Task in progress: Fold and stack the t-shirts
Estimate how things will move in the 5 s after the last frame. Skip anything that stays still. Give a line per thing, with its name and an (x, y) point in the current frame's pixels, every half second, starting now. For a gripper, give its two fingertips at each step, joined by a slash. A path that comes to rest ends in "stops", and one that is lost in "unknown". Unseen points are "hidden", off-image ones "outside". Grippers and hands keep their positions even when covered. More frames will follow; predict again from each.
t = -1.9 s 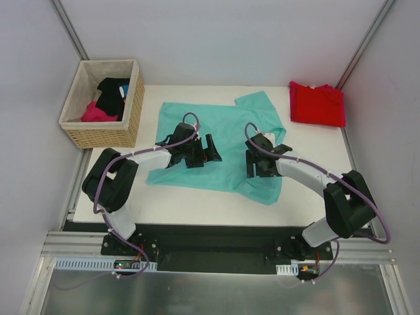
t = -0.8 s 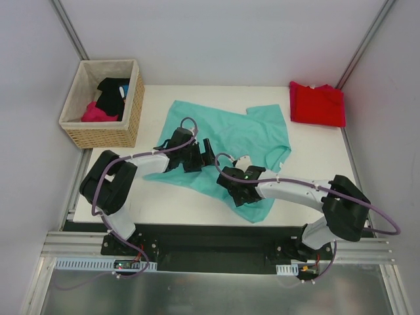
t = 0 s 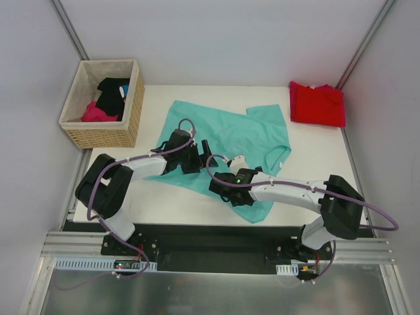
teal t-shirt: (224, 154) (224, 154) (224, 154) (224, 154) (224, 154) (224, 154) (223, 160) (220, 168) stops
robot's left gripper: (201, 170)/(218, 164) (201, 170)/(218, 164) (201, 170)/(218, 165) (201, 170)/(218, 165) (200, 169)/(217, 164) (200, 169)/(217, 164) (199, 170)/(216, 165) (198, 172)/(215, 167) (200, 170)/(217, 165) (256, 140)/(268, 140) (270, 164)/(281, 159)
robot's right gripper: (243, 196)/(265, 189) (243, 190)/(264, 182) (238, 197)/(259, 189) (226, 216)/(246, 205) (229, 207)/(251, 197) (251, 189)/(273, 183) (245, 208)/(266, 200) (229, 221)/(250, 210) (226, 216)/(248, 206) (270, 174)/(296, 176) (294, 169)/(320, 175)

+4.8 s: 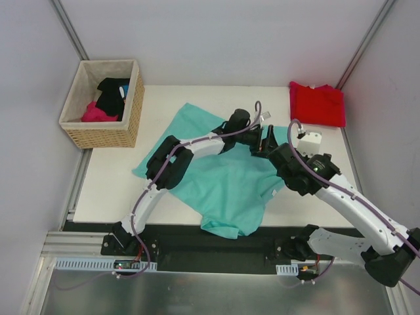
teal t-shirt: (219, 169) (217, 167) (206, 159) (199, 154) (199, 154) (200, 154) (200, 154) stops
robot's left gripper: (272, 156)/(283, 153) (270, 156)/(280, 150) (242, 124)/(251, 113) (222, 110)/(228, 98) (231, 129)/(241, 121) (234, 159)/(245, 151) (238, 160)/(248, 152) (239, 159)/(249, 151) stops
robot's right gripper: (290, 168)/(317, 174) (290, 174)/(316, 179) (288, 175)/(314, 180) (281, 177)/(306, 181) (251, 196)/(273, 189) (247, 201)/(270, 194) (245, 206)/(266, 198) (240, 212)/(261, 203) (229, 219)/(250, 207) (247, 185)/(269, 178) (231, 209)/(250, 198)

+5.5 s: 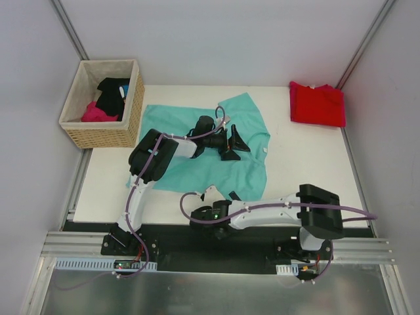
teal t-shirt: (204, 154) (204, 154) (204, 154) (205, 153) (210, 152) (226, 153) (232, 157) (228, 161) (224, 164) (222, 154) (224, 146)
robot's left gripper: (241, 158)/(250, 150) (225, 132)/(238, 126) (175, 164)/(193, 156) (162, 170)/(181, 161) (168, 169)/(187, 160) (193, 170)/(212, 164) (188, 183)/(208, 176) (181, 179)/(201, 172) (180, 179)/(201, 173) (177, 167)/(196, 159) (181, 157)/(200, 149)
robot's right gripper: (226, 225)/(245, 211) (253, 158)/(279, 157) (232, 162)/(254, 159) (235, 175)/(256, 173) (242, 174)/(264, 174) (262, 176)/(284, 177) (270, 177)/(292, 178) (265, 173)/(287, 174) (259, 178)/(281, 178) (254, 170)/(275, 170) (255, 159)/(276, 160)

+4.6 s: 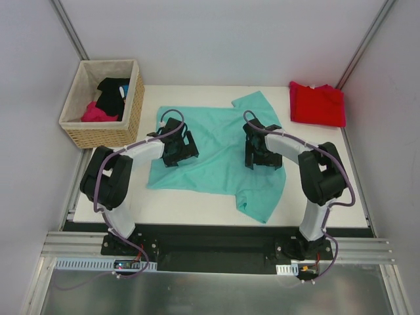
teal t-shirt: (222, 153) (224, 144) stops
robot's left gripper: (177, 164)/(197, 156) (179, 158)/(199, 151) (156, 182)/(176, 174) (144, 192)/(164, 180) (149, 179)/(164, 167) (154, 179)/(161, 172) (155, 180)/(157, 178) stops
robot's right gripper: (254, 168)/(275, 168) (255, 158)/(276, 158) (257, 169)/(280, 169) (267, 180)/(290, 181) (268, 185)/(291, 185) (265, 188)/(288, 188) (264, 189)/(287, 190) (260, 203)/(281, 207) (261, 210)/(279, 215) (262, 209)/(272, 212) (264, 207)/(265, 207)

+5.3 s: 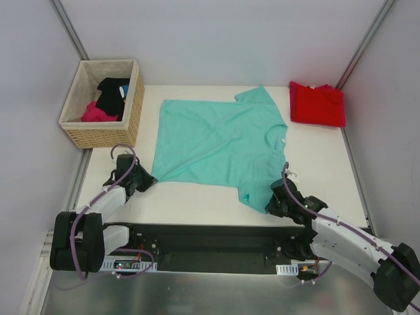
robot's left gripper: (156, 180)/(156, 180) (155, 181)/(155, 180) (153, 187)/(154, 187) (151, 173)/(151, 173) (154, 161)/(154, 161) (158, 149)/(158, 149) (163, 147)/(163, 147) (162, 148)/(162, 148) (162, 151)/(163, 151) (150, 153)/(166, 140) (180, 155)/(198, 146)
robot's right gripper: (267, 207)/(267, 207) (278, 201)/(278, 201) (289, 194)/(289, 194) (290, 179)/(290, 179) (289, 168)/(289, 168) (290, 166)/(290, 166) (289, 165)/(289, 165) (283, 152)/(283, 152) (277, 152)/(277, 152) (270, 136)/(290, 144) (265, 149)/(287, 156)

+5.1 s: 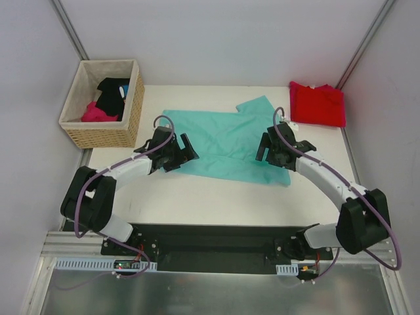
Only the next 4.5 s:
teal t-shirt: (224, 142) (224, 142) (227, 141) (227, 141) (227, 141) (227, 142) (224, 147) (224, 147) (226, 145) (222, 152)
robot's left gripper: (181, 165)/(198, 156) (183, 163)/(200, 154) (186, 162)/(201, 152) (187, 162)/(202, 153) (188, 163)/(202, 154) (187, 164)/(202, 155) (181, 166)/(197, 157) (177, 170)/(195, 162) (177, 167)/(195, 159) (175, 177)/(192, 169)
robot's right gripper: (261, 157)/(283, 163) (250, 157)/(270, 161) (244, 151)/(264, 156) (240, 149)/(260, 153) (239, 137)/(259, 140) (236, 142)/(257, 144) (243, 149)/(265, 151) (259, 168)/(281, 169) (261, 175)/(282, 176) (257, 181)/(278, 182)

